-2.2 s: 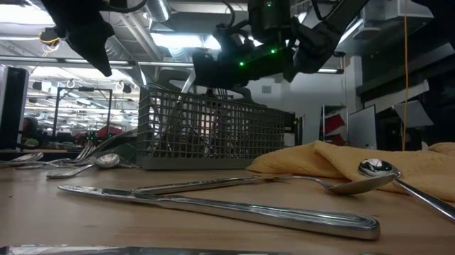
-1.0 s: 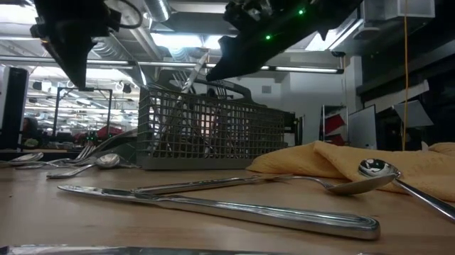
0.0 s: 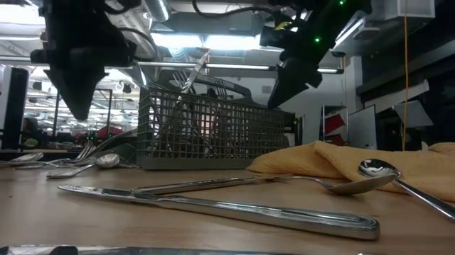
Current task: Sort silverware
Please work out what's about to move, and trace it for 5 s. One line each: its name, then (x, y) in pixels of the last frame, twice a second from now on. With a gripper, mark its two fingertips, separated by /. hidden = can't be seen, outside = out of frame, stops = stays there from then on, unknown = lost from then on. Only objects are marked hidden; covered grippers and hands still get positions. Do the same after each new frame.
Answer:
silver spoon: (87, 166) (87, 166) (87, 166) (85, 166) (84, 165) (89, 155) (102, 99) (152, 44) (218, 38) (236, 61) (240, 78)
robot's left gripper: (83, 120)/(84, 120) (83, 126)/(85, 126) (88, 146)/(98, 148) (91, 172)/(100, 173) (91, 174)/(92, 174) (90, 156)/(90, 156) (71, 113)/(71, 113) (193, 27)/(193, 27) (231, 20)/(232, 20) (241, 57)/(242, 57) (246, 69)/(247, 68)
robot's right gripper: (271, 110)/(271, 106) (285, 117)/(284, 113) (292, 117)/(291, 113) (298, 117)/(297, 112) (304, 119)/(302, 114) (316, 110)/(315, 104) (323, 100)/(323, 94) (329, 74)/(329, 69) (329, 42)/(332, 44) (314, 53)/(315, 56) (289, 59)/(291, 63)

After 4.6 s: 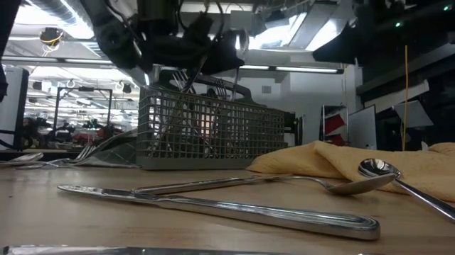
silver spoon: (237, 70) (241, 80) (240, 86) (239, 91) (238, 95) (243, 111) (250, 125) stops
robot's left gripper: (243, 63)/(243, 63) (246, 72)/(247, 72) (245, 78)/(246, 78) (245, 81)/(246, 81) (244, 82)/(247, 82) (243, 69)/(248, 69) (243, 40)/(248, 37) (244, 49)/(249, 46) (242, 59)/(247, 56) stops
robot's right gripper: (311, 57)/(313, 61) (284, 58)/(287, 62) (255, 64)/(258, 67) (247, 64)/(250, 67) (247, 67)/(250, 70) (256, 77)/(260, 79) (287, 114)/(292, 115) (305, 138)/(310, 138) (308, 148)/(313, 146) (313, 161)/(318, 158) (313, 168)/(318, 164)

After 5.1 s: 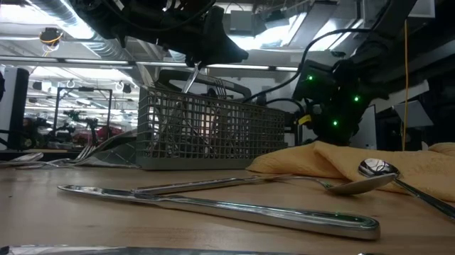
silver spoon: hidden hidden hidden (355, 124) (320, 73) (274, 33) (249, 47) (243, 81) (237, 114) (235, 120) (230, 123)
robot's left gripper: (242, 59)/(247, 56) (242, 59)/(247, 56) (241, 52)/(246, 48) (220, 33)/(224, 28) (195, 44)/(198, 39) (195, 46)/(198, 41) (193, 49)/(196, 43) (193, 49)/(197, 43) (187, 58)/(191, 52) (172, 77)/(176, 71) (160, 87)/(165, 82)
robot's right gripper: (313, 169)/(318, 164) (318, 167)/(318, 167) (321, 159)/(322, 158) (316, 113)/(316, 113) (290, 33)/(290, 34) outside (243, 5)/(243, 6) (233, 59)/(234, 60) (233, 82)/(234, 82) (232, 86)/(234, 88) (233, 75)/(236, 79)

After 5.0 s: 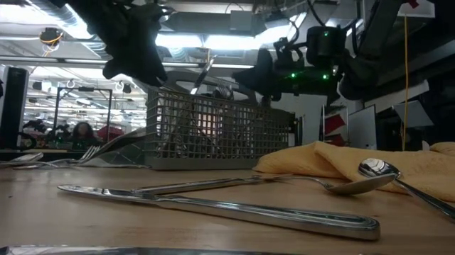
silver spoon: (255, 125) (253, 125) (242, 122) stops
gray cutlery basket: (218, 127) (215, 127) (205, 126) stops
green checked towel: (124, 150) (122, 151) (107, 152) stops
robot's left gripper: (160, 87)/(165, 82) (151, 89)/(157, 82) (141, 79)/(147, 71) (152, 48)/(155, 37) (77, 75)/(84, 67) (47, 110)/(56, 109) (53, 131)/(60, 132) (42, 148)/(44, 153) (3, 148)/(7, 153) outside/(5, 153) outside
robot's right gripper: (233, 75)/(236, 79) (236, 43)/(238, 48) (235, 45)/(236, 50) (234, 50)/(235, 54) (235, 47)/(235, 51) (235, 47)/(235, 51) (234, 48)/(234, 52) (235, 45)/(234, 49) (238, 41)/(235, 45) stops

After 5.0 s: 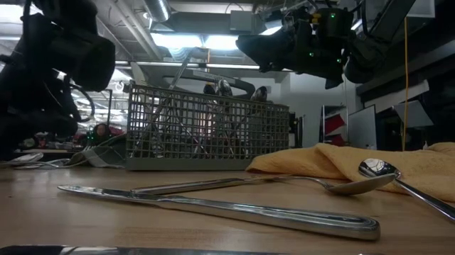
silver spoon: (10, 162) (10, 162) (10, 162) (16, 162) (23, 154) (33, 124) (68, 83) (118, 63) (165, 59) (213, 55) (232, 69)
robot's left gripper: outside outside outside outside (14, 154)/(15, 154) (30, 125)/(31, 125) (63, 92)/(64, 92) (140, 16)/(140, 16) (203, 10)/(203, 10) (234, 44)/(235, 44) (238, 59)/(239, 58)
robot's right gripper: (238, 40)/(236, 44) (238, 39)/(236, 43) (239, 38)/(236, 42) (239, 38)/(236, 42) (239, 38)/(236, 42) (247, 40)/(245, 44) (266, 56)/(266, 60) (291, 98)/(294, 100) (308, 113)/(312, 114) (312, 115)/(315, 115) (305, 135)/(309, 135)

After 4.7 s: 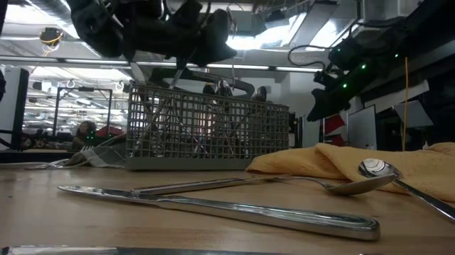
silver spoon: (232, 53) (231, 80) (230, 107) (229, 118) stops
slim silver utensil: hidden hidden hidden hidden hidden hidden hidden hidden (318, 118) (293, 54) (253, 12)
robot's left gripper: (236, 56)/(237, 56) (237, 60)/(240, 59) (236, 55)/(241, 53) (238, 24)/(243, 19) (239, 11)/(244, 7) (240, 12)/(244, 7) (237, 15)/(242, 11) (231, 15)/(236, 11) (192, 0)/outside outside (149, 23)/(152, 18)
robot's right gripper: (307, 121)/(310, 121) (304, 137)/(308, 137) (303, 134)/(306, 133) (296, 135)/(298, 135) (306, 156)/(307, 156) (304, 165)/(306, 164) (306, 165)/(306, 165) (311, 153)/(312, 153) (310, 114)/(310, 114) (282, 40)/(282, 40) outside

